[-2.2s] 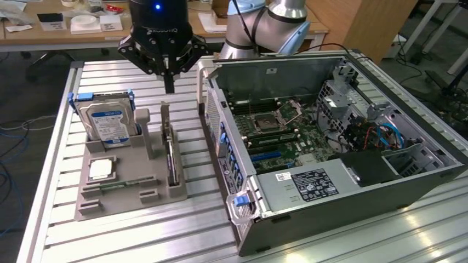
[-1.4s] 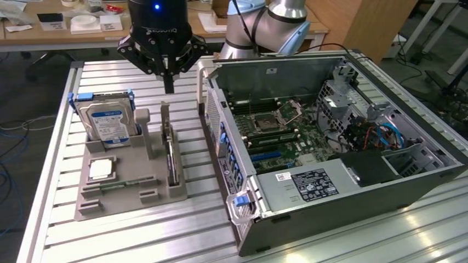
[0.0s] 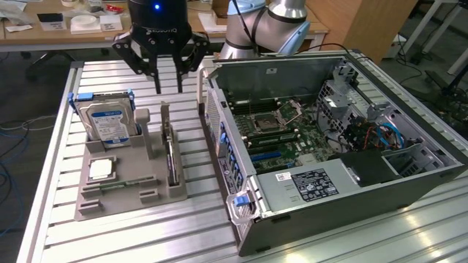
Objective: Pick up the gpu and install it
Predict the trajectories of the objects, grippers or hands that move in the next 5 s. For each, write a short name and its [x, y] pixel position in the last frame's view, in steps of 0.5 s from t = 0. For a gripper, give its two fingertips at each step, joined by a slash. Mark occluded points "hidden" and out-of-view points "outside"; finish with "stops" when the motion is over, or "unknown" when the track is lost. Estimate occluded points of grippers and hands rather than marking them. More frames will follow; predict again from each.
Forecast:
gripper: [177, 90]/[161, 91] [182, 89]/[156, 90] [187, 87]/[151, 89] [186, 87]/[150, 89] [185, 86]/[150, 91] [184, 87]/[149, 91] [183, 89]/[147, 93] [183, 91]/[147, 94] [183, 94]/[148, 96] [183, 98]/[148, 100] [183, 101]/[149, 104]

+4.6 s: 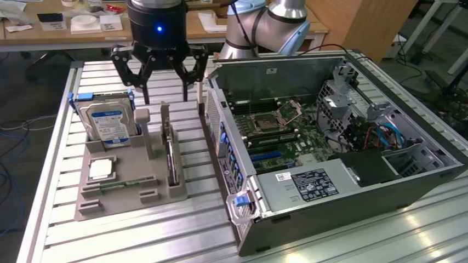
gripper: [183, 98]/[149, 101] [183, 102]/[149, 105] [183, 107]/[150, 109] [183, 113]/[150, 116] [183, 116]/[150, 120] [183, 120]/[151, 123] [182, 123]/[150, 127] [180, 127]/[148, 130] [181, 130]/[150, 133] [182, 132]/[151, 136] [182, 135]/[151, 139]

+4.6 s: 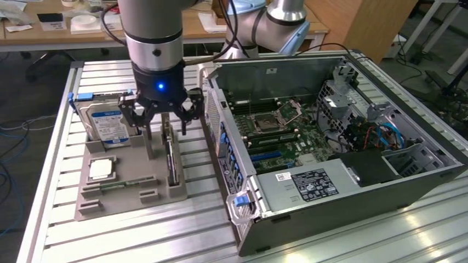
gripper: [182, 132]/[151, 136] [182, 136]/[152, 139] [182, 139]/[152, 142] [182, 141]/[153, 145] [183, 144]/[153, 148] [183, 147]/[154, 151] [183, 149]/[154, 153] [183, 152]/[155, 155] [183, 155]/[155, 158] stops

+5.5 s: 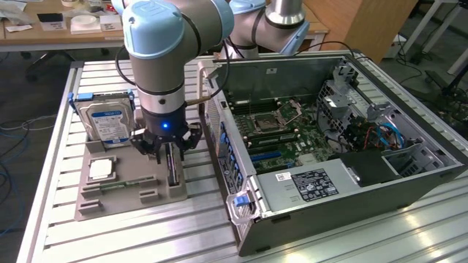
gripper: [182, 158]/[158, 161] [179, 159]/[161, 161] [176, 160]/[164, 161] [176, 160]/[164, 161] [176, 160]/[165, 161] [175, 160]/[166, 161] [175, 160]/[166, 161] [175, 160]/[166, 161] [174, 158]/[166, 159] [174, 154]/[165, 155] [173, 150]/[164, 151]

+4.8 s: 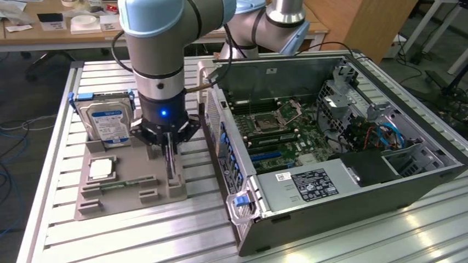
graphics card: [169, 148] [168, 143] [167, 138] [166, 131] [165, 124] [164, 118] [164, 114] [163, 110] [162, 104] [161, 97] [161, 89]
gripper: [174, 152]/[165, 153] [173, 147]/[164, 148] [172, 140]/[163, 141] [172, 134]/[162, 135] [171, 127]/[161, 128] [170, 122]/[160, 123] [170, 121]/[160, 122] [169, 116]/[159, 117] [168, 107]/[158, 108] [167, 97]/[156, 98] [166, 89]/[155, 90]

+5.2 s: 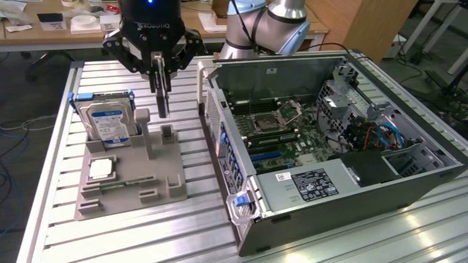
graphics card: [160, 86] [162, 86] [165, 86] [169, 85] [174, 85] [181, 84] [188, 84] [195, 83] [199, 83] [207, 82] [211, 81]
gripper: [166, 88]/[155, 89] [166, 88]/[155, 89] [170, 88]/[159, 89] [174, 88]/[162, 88] [179, 87]/[168, 88] [183, 87]/[172, 88] [190, 86]/[179, 87] [196, 86]/[185, 86] [201, 85]/[190, 86] [208, 85]/[198, 85] [214, 84]/[203, 85]

